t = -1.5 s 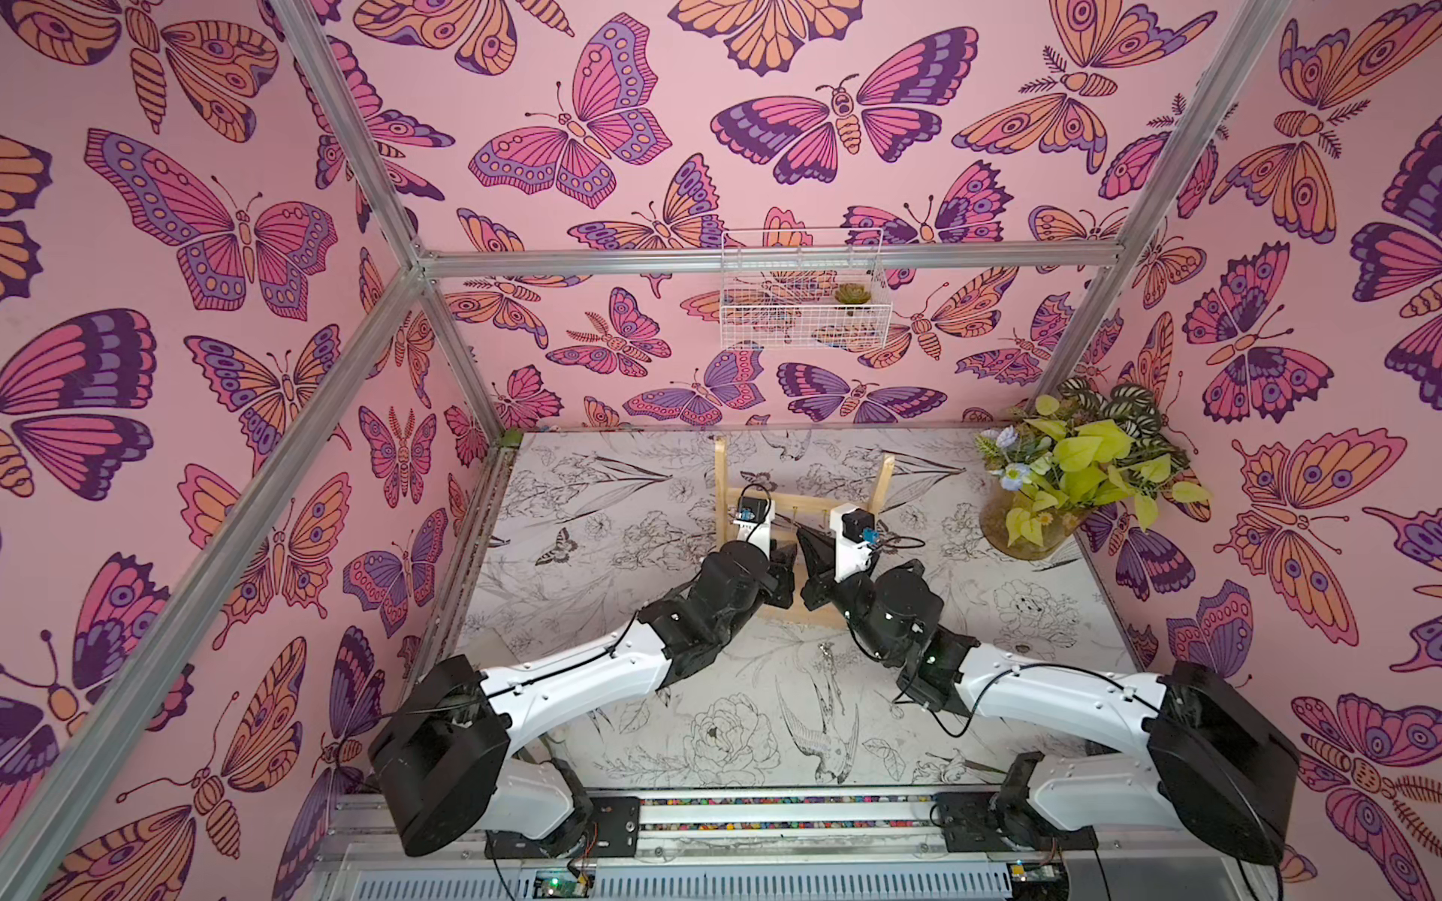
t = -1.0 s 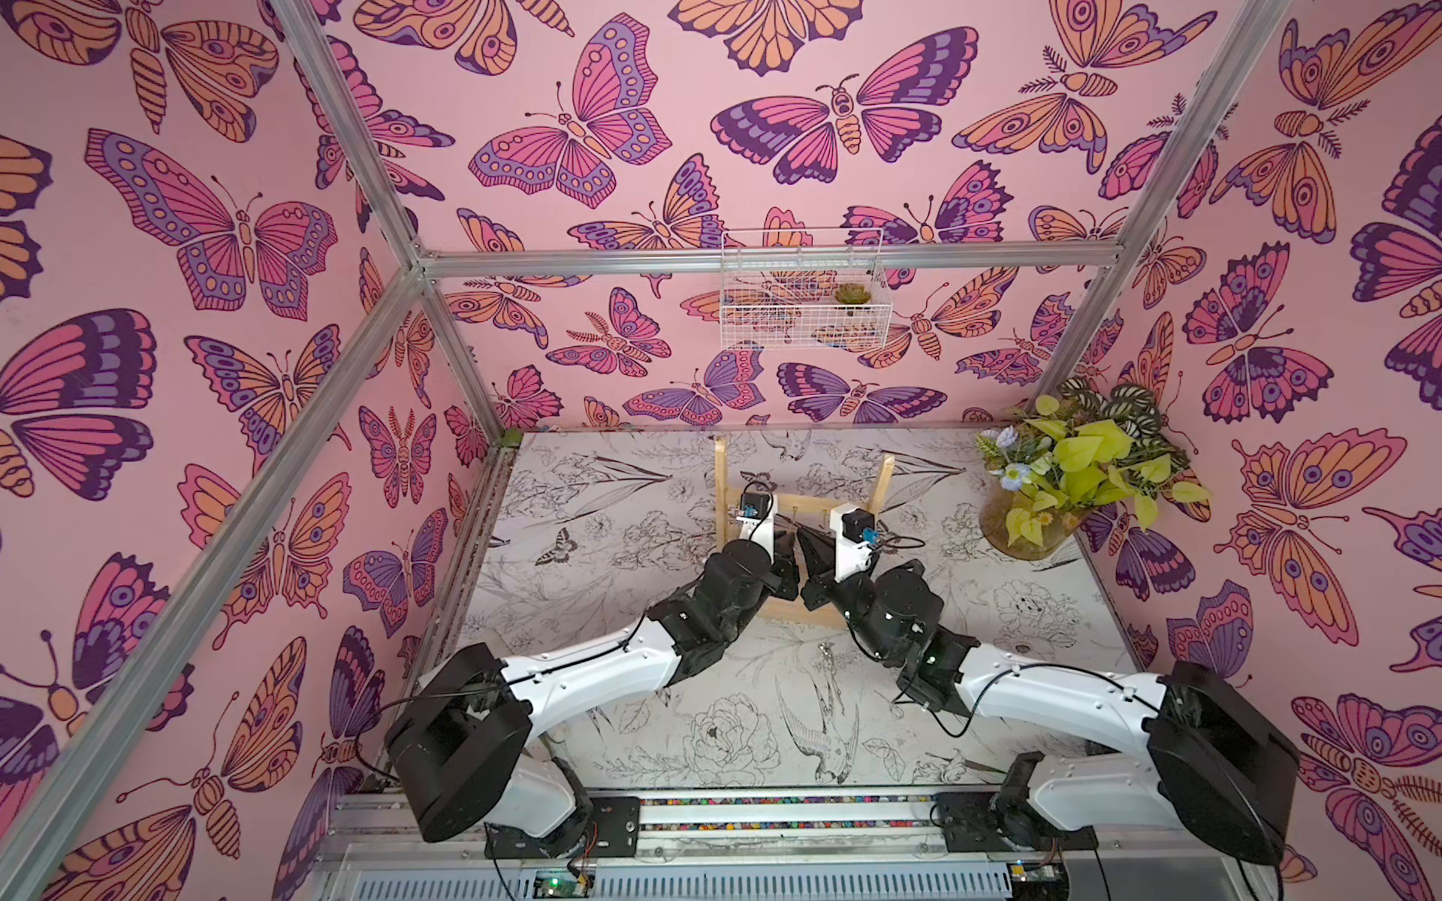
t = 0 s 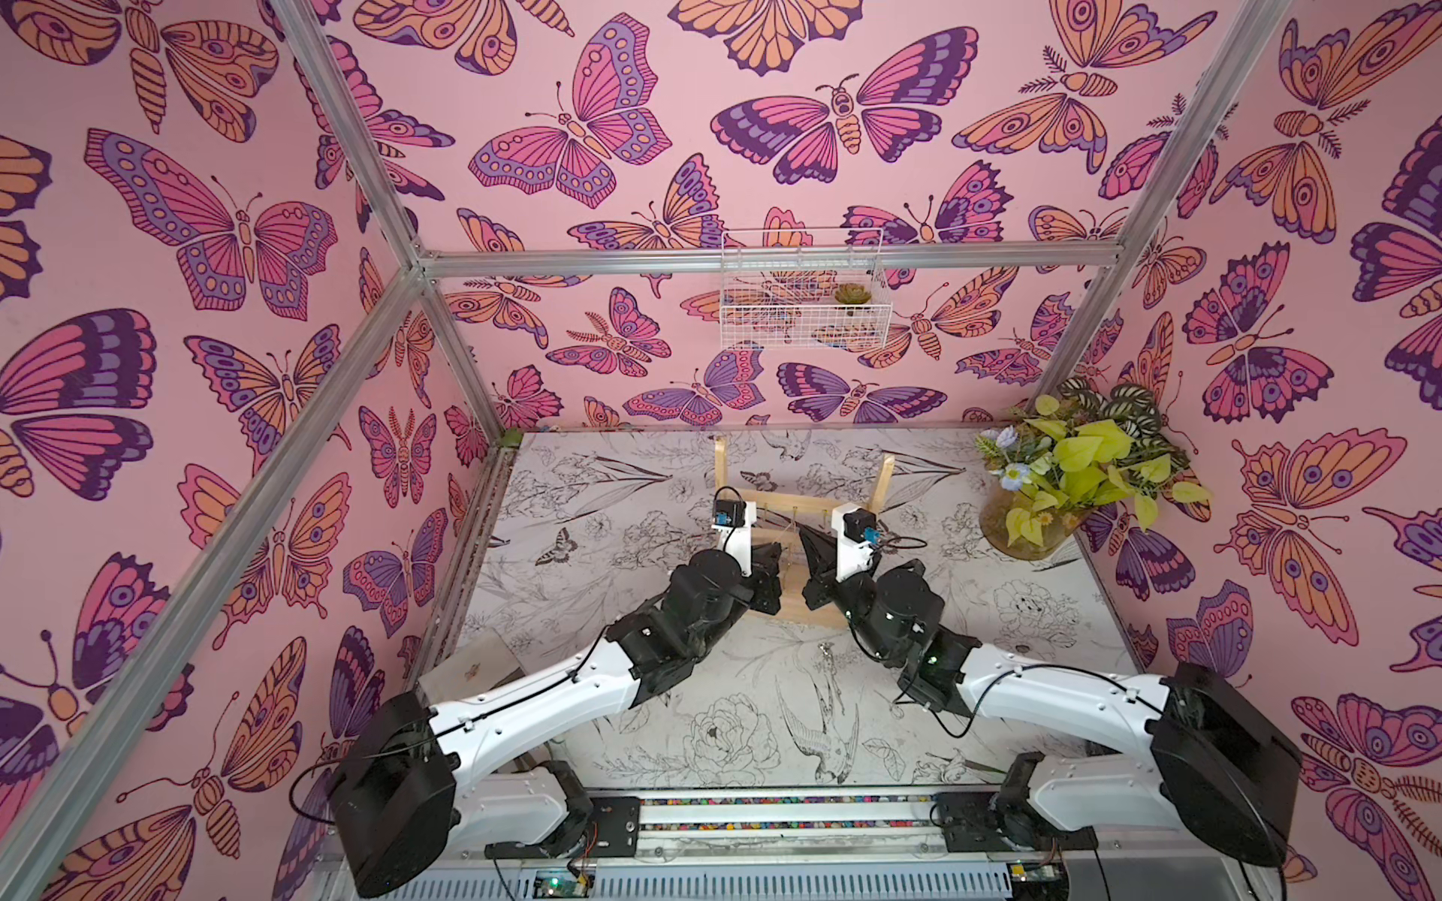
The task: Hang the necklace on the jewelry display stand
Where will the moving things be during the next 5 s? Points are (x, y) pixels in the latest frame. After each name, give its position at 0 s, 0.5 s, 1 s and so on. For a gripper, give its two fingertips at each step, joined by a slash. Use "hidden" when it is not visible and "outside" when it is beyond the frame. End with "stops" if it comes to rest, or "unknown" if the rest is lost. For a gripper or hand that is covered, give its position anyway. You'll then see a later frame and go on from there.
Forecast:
robot's right gripper: (801, 529)/(804, 528) (808, 540)/(821, 534) (795, 555)/(810, 547) (814, 550)/(830, 543) (814, 555)/(830, 548) (806, 562)/(824, 553) (791, 570)/(809, 561) (795, 575)/(814, 564) (782, 612)/(801, 601) (772, 576)/(791, 569) (780, 567)/(780, 567)

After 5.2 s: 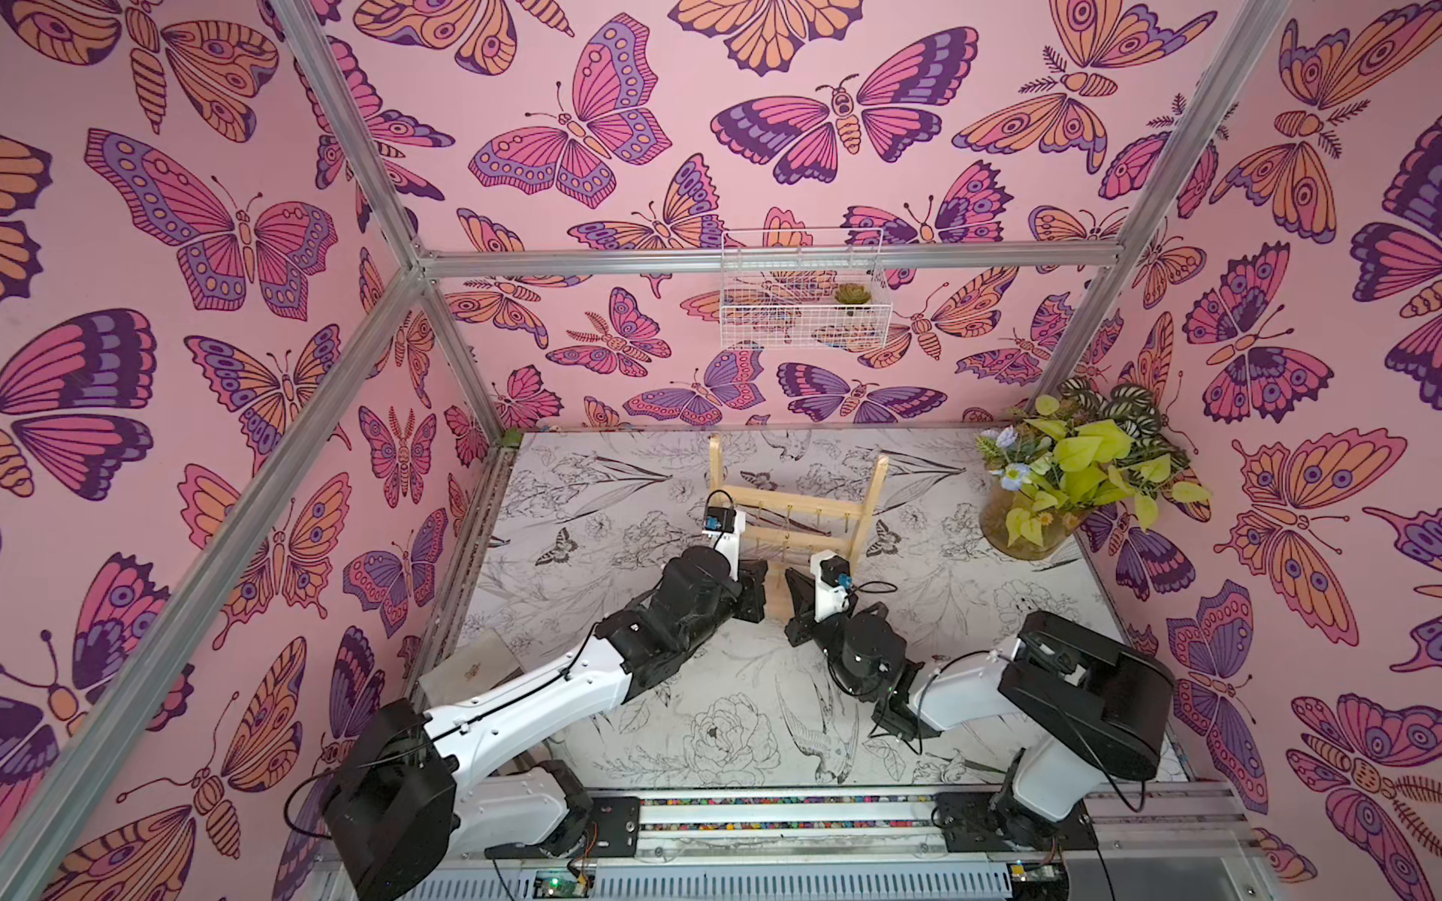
robot's left gripper: (765, 564)/(765, 564) (765, 569)/(765, 569) (771, 573)/(771, 573) (759, 570)/(771, 571) (761, 572)/(776, 574) (759, 600)/(775, 603) (736, 648)/(755, 653) (704, 650)/(724, 652) stops
robot's right gripper: (787, 571)/(787, 571) (795, 569)/(795, 569) (795, 564)/(795, 564) (792, 564)/(792, 564) (783, 566)/(799, 560) (810, 572)/(834, 562) (828, 620)/(852, 612) (826, 655)/(846, 650) (824, 655)/(836, 652) (824, 652)/(827, 651) (830, 634)/(831, 634)

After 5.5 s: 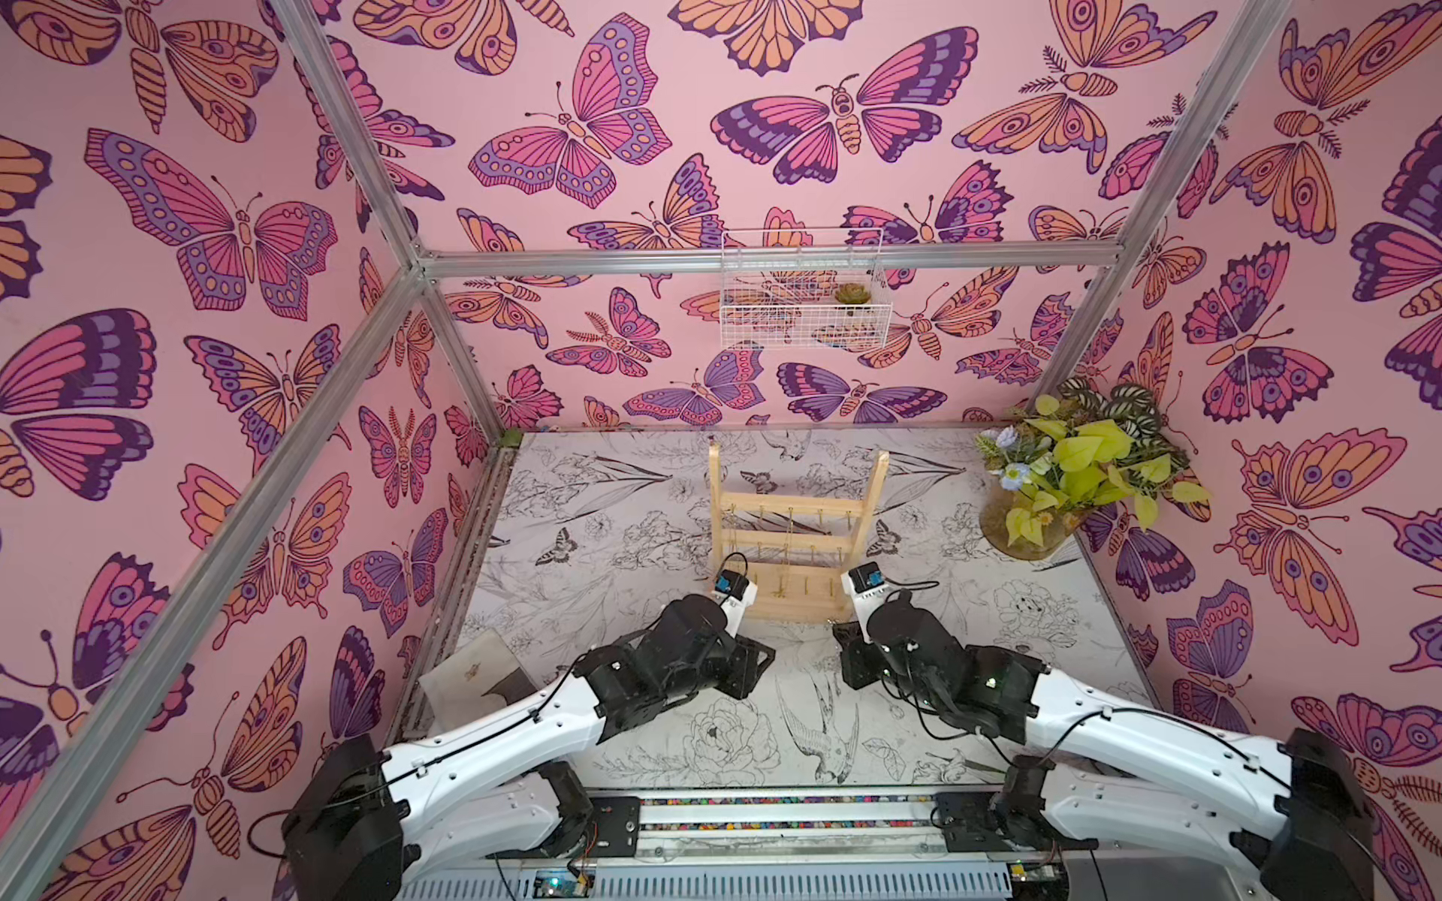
robot's left gripper: (756, 647)/(774, 654) (803, 630)/(821, 648) (812, 618)/(831, 641) (827, 626)/(836, 639) (829, 626)/(836, 635) (824, 624)/(830, 633) (825, 625)/(826, 626) (826, 624)/(826, 624) (825, 617)/(825, 617) (806, 595)/(806, 595) (790, 580)/(790, 580)
robot's right gripper: (834, 631)/(835, 630) (826, 611)/(827, 611) (822, 607)/(823, 607) (818, 605)/(818, 604) (820, 592)/(821, 591) (819, 585)/(820, 584) (821, 581)/(822, 581) (820, 581)/(820, 581) (806, 587)/(821, 578) (828, 581)/(838, 574) (798, 596)/(806, 588)

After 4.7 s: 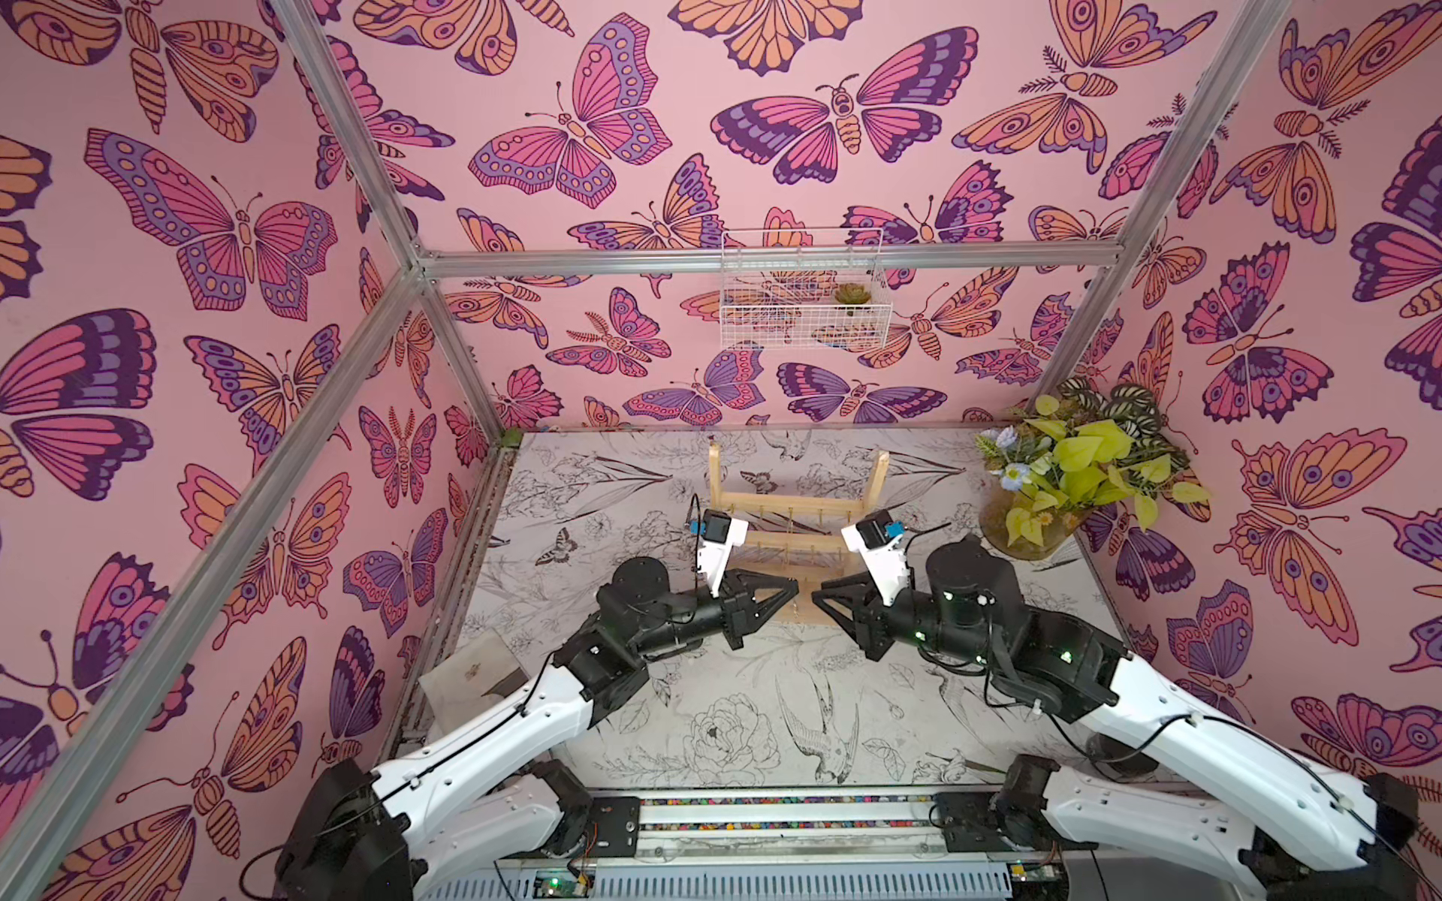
robot's left gripper: (797, 587)/(797, 587) (788, 578)/(788, 578) (786, 577)/(786, 577) (784, 577)/(784, 577) (784, 576)/(784, 576) (784, 576)/(784, 576) (780, 572)/(780, 572) stops
robot's right gripper: (812, 596)/(820, 588) (792, 590)/(799, 582) (781, 589)/(787, 582) (779, 585)/(783, 580) (778, 584)/(783, 578) (778, 577)/(778, 577) (780, 575)/(781, 575) (791, 569)/(791, 569) stops

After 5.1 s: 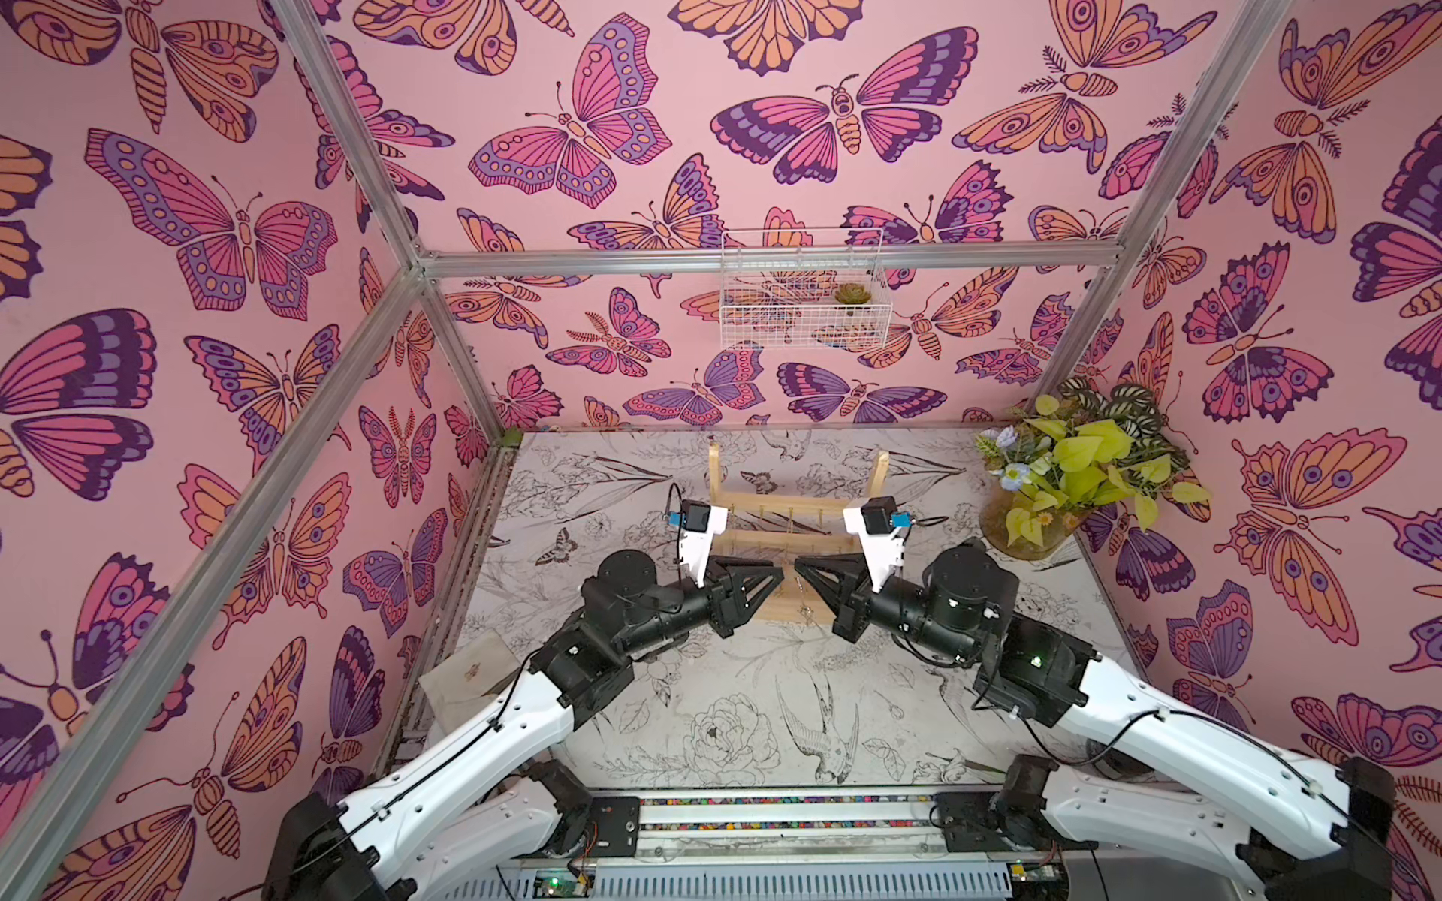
robot's left gripper: (773, 567)/(783, 573) (775, 576)/(788, 584) (764, 584)/(779, 592) stops

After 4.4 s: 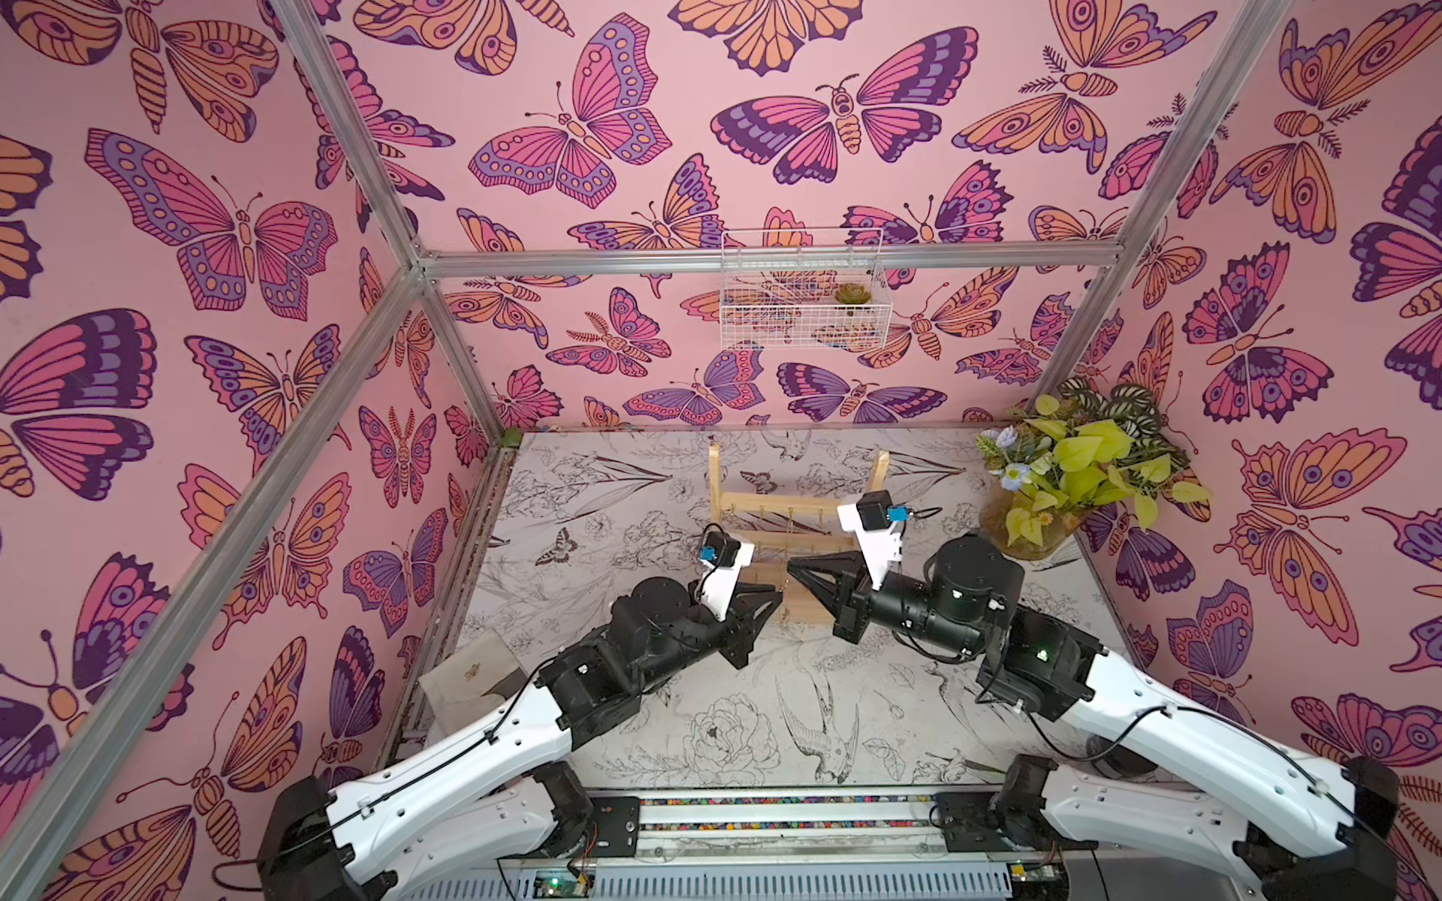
robot's left gripper: (775, 590)/(782, 596) (775, 591)/(786, 598) (777, 591)/(783, 596) (776, 590)/(784, 596) (775, 590)/(784, 596) (774, 588)/(782, 594) (774, 588)/(782, 594) (773, 587)/(783, 595) (779, 590)/(786, 595) (774, 583)/(774, 583) (775, 560)/(775, 560)

